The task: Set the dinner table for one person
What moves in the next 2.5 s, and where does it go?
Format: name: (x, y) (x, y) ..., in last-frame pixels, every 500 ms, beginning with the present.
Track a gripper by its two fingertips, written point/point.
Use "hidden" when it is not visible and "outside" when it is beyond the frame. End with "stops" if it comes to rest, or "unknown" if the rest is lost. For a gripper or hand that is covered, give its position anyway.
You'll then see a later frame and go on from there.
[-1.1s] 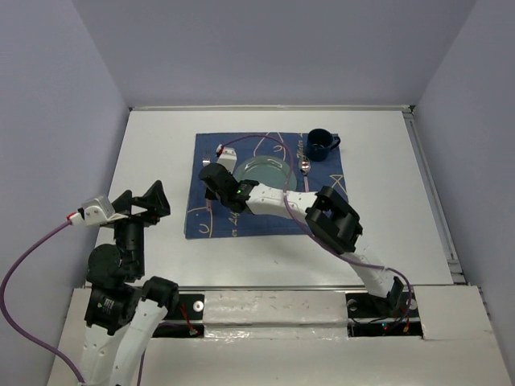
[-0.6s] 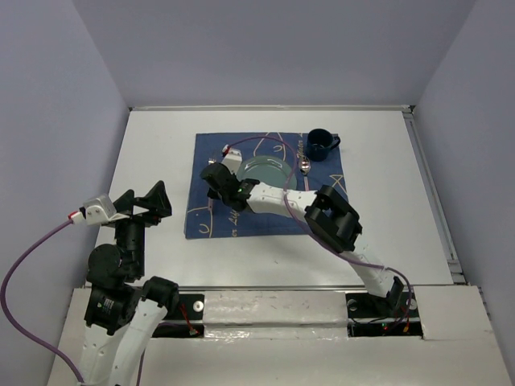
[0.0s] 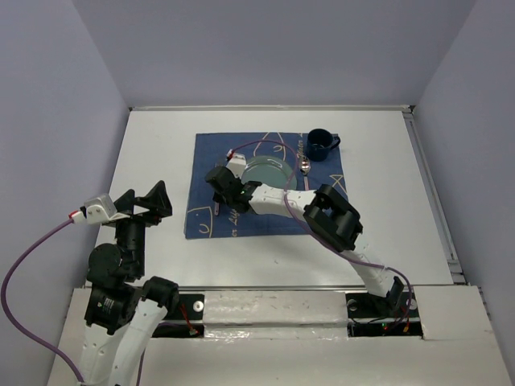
robot's right gripper: (219, 190)/(220, 190) (218, 192)/(219, 192) (218, 194)/(220, 194) (209, 189)/(228, 191) (223, 178)/(247, 180) (324, 183)/(345, 177)

